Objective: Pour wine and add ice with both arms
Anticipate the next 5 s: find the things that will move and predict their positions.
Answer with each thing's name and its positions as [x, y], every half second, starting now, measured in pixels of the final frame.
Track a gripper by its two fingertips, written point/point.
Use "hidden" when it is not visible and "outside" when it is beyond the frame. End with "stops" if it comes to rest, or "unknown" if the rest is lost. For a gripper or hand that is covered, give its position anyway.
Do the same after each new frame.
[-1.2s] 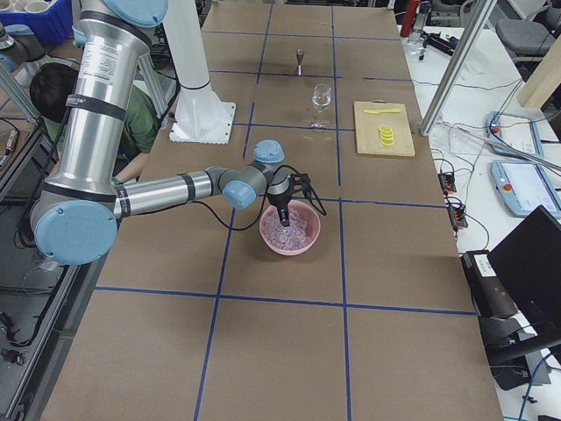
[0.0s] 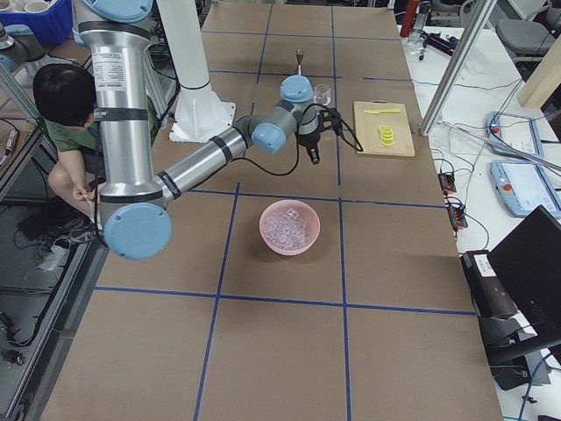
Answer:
clear ice cube: [316, 163] [319, 132] [321, 101] [323, 86] [323, 86] [323, 86] [322, 92] [322, 98] [321, 103] stops
robot's right gripper: [314, 160]/[316, 164] [322, 117]/[323, 121] [322, 91]/[322, 95] [320, 83]/[320, 86] [320, 82]/[319, 85] [324, 85]/[324, 87] [323, 85]/[322, 88] [322, 78]/[321, 89] [332, 82]/[332, 95] [341, 114]/[346, 129] [338, 170]/[349, 188]

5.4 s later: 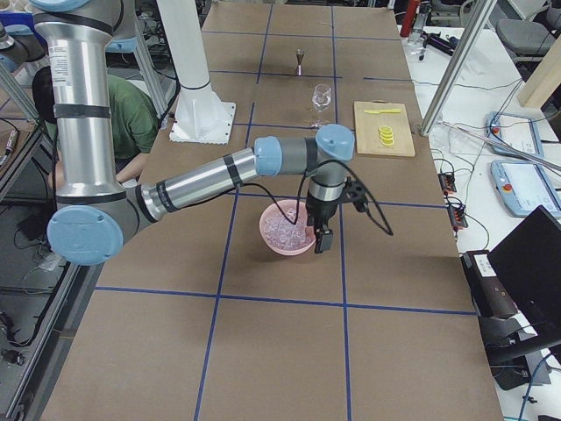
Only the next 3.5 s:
robot's right gripper: [311, 226]/[319, 251] [280, 264]/[282, 293] [273, 269]/[273, 299] [276, 265]/[277, 295] stops

